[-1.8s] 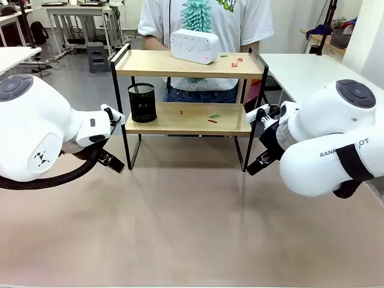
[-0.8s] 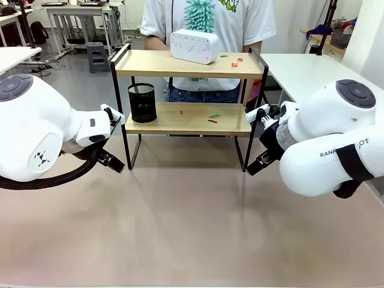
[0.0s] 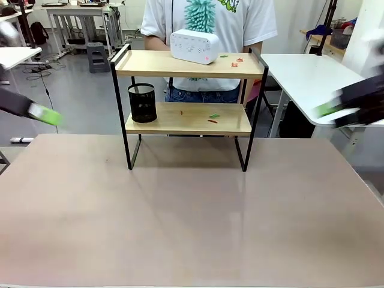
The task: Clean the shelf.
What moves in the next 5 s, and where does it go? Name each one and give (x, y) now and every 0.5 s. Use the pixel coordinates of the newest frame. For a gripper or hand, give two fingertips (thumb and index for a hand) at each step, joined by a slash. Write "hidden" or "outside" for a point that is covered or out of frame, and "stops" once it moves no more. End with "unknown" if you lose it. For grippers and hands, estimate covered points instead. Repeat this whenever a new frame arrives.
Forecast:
turquoise microfiber duster: (199, 40) (154, 29) (109, 18) (94, 46) (87, 58) (85, 59) (84, 59) (85, 60) (88, 60) (86, 57) (81, 50)
hand on the left: outside outside (125, 35)/(116, 41) (117, 42)/(109, 50) (112, 45)/(106, 55) (110, 46)/(104, 56) (109, 46)/(104, 56) (110, 46)/(105, 56) (111, 46)/(107, 57) (130, 75)/(126, 85) (162, 123)/(157, 132)
hand on the right: outside outside outside (232, 128)/(232, 137) (232, 128)/(232, 137) (231, 128)/(231, 137) (231, 128)/(231, 137) (231, 128)/(231, 137) (232, 128)/(232, 137) (237, 127)/(238, 136) (246, 125)/(247, 135)
robot's left gripper: (65, 126)/(65, 125) outside outside outside outside (2, 24)/(16, 63) (51, 42)/(58, 76) (67, 61)/(68, 74) (70, 67)/(70, 68) (72, 68)/(72, 73) (48, 60)/(48, 65)
robot's right gripper: (329, 127)/(314, 113) outside outside outside stops

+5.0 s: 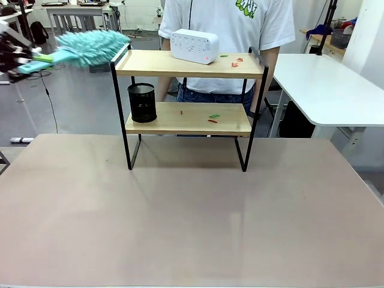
turquoise microfiber duster: (81, 50) (45, 91) (25, 115) (26, 113) (26, 113) (27, 120) (39, 131) (75, 140) (104, 135) (102, 128) (116, 114)
black mesh pen holder: (142, 103) (142, 103) (142, 103) (145, 100) (161, 84) (188, 44) (202, 23) (203, 23) (211, 14) (219, 8) (227, 5)
hand on the left: (162, 123)/(157, 132) (159, 126)/(154, 135) (157, 128)/(153, 136) (158, 127)/(154, 135) (164, 126)/(161, 134) (164, 127)/(161, 136) (159, 128)/(156, 136) (154, 127)/(150, 136) (159, 128)/(155, 136) (167, 128)/(164, 136) (172, 128)/(170, 136)
hand on the right: (246, 125)/(247, 135) (237, 124)/(236, 134) (207, 111)/(205, 122) (159, 84)/(157, 95) (167, 74)/(163, 83) (195, 31)/(189, 35) (210, 8)/(203, 9) (212, 8)/(204, 9) (222, 2)/(214, 2) (230, 0)/(221, 1) (237, 0)/(225, 2)
robot's left gripper: (48, 60)/(48, 65) outside outside outside outside outside outside (11, 153)/(9, 152) (51, 153)/(49, 152) (58, 146)/(55, 145) (88, 132)/(84, 132)

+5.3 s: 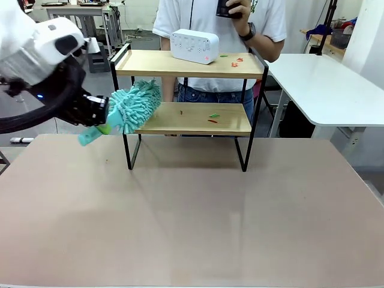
turquoise microfiber duster: (125, 112) (148, 118) (172, 119) (193, 120) (191, 130) (183, 142) (148, 145) (102, 136) (25, 91) (3, 84) (6, 89)
black mesh pen holder: (229, 4) (233, 4) (235, 4) (234, 5) (233, 5) (232, 5) (231, 5) (229, 5) (226, 6) (218, 8) hidden
green and white scrap: (214, 116) (214, 116) (214, 116) (227, 116) (239, 148) (252, 187) stops
thin red scrap: (212, 121) (212, 121) (212, 121) (224, 123) (240, 149) (256, 180) stops
hand on the right: (239, 0)/(226, 4) (243, 0)/(230, 5) (244, 0)/(232, 5) (243, 0)/(230, 6) (242, 0)/(229, 7) (242, 0)/(229, 7) (240, 0)/(227, 7) (239, 0)/(225, 8) (235, 0)/(222, 8) (226, 15)/(216, 18) (197, 69)/(189, 78)
robot's left gripper: (107, 131)/(102, 131) (129, 139)/(125, 139) (152, 140)/(148, 140) (173, 139)/(169, 139) (181, 148)/(178, 147) (144, 153)/(141, 152) (128, 152)/(125, 150) (18, 158)/(19, 155) outside outside outside

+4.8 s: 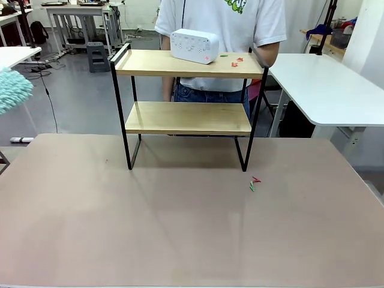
turquoise microfiber duster: (7, 91) (3, 85) (4, 85) (4, 86) (10, 46) (44, 5) (101, 20) (131, 19) (166, 37) (198, 43) (228, 45)
white power strip: (194, 46) (194, 46) (194, 46) (194, 14) (200, 2) (198, 2) (200, 2) (210, 1) hidden hidden hidden
hand on the left: (173, 128)/(170, 136) (169, 128)/(166, 136) (166, 128)/(163, 136) (162, 128)/(159, 136) (159, 128)/(157, 136) (161, 128)/(160, 136) (162, 128)/(160, 136) (165, 128)/(163, 136) (174, 128)/(172, 136) (177, 128)/(175, 136) (178, 128)/(176, 136)
hand on the right: (220, 61)/(210, 67) (161, 81)/(157, 94) (188, 28)/(179, 1) (197, 8)/(186, 1) (207, 1)/(190, 0) (205, 1)/(187, 0) (206, 0)/(189, 0) (216, 0)/(199, 0) (229, 0)/(210, 0) (236, 0)/(216, 0) (240, 0)/(220, 0)
robot's left gripper: outside outside outside outside outside (58, 7)/(55, 12) (108, 48)/(103, 52) (111, 32)/(106, 36) (166, 53)/(162, 55) (185, 65)/(180, 66) (227, 70)/(222, 71)

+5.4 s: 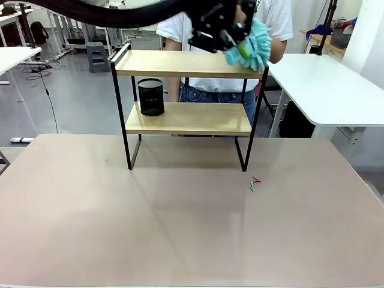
turquoise microfiber duster: (251, 46) (236, 41) (209, 49) (132, 30) (72, 23) (56, 28) (89, 26) (151, 33) (182, 46) (219, 51) (227, 49)
small green scrap: hidden hidden hidden hidden (251, 59) (251, 59) (251, 59) (251, 59) (251, 59) hidden (242, 152)
robot's left gripper: (248, 57)/(243, 59) (211, 47)/(206, 50) (168, 49)/(164, 53) (107, 31)/(106, 37) (9, 34)/(8, 41) (15, 36)/(14, 43) (55, 36)/(54, 38) (140, 36)/(135, 39) (167, 58)/(162, 60) (201, 55)/(196, 57) (217, 58)/(212, 60)

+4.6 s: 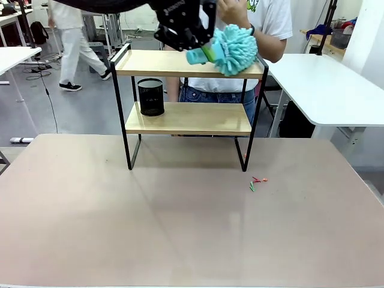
turquoise microfiber duster: (227, 51) (227, 48) (167, 29) (72, 33) (18, 44) (25, 63) (29, 77) (29, 77) hidden hidden (168, 147)
hand on the right: (242, 0)/(221, 0) (242, 0)/(221, 0) (242, 0)/(220, 0) (240, 0)/(218, 0) (231, 7)/(212, 8) (210, 24)/(198, 29) (194, 22)/(203, 35) (210, 97)/(212, 108) (248, 125)/(250, 135) (250, 126)/(252, 137) (252, 127)/(254, 138)
robot's left gripper: (210, 58)/(205, 60) (210, 54)/(204, 56) (137, 31)/(132, 34) outside outside outside outside outside outside outside (9, 150)/(15, 152)
robot's right gripper: outside outside outside outside outside outside outside outside outside (360, 63)/(375, 29) (338, 66)/(353, 32)

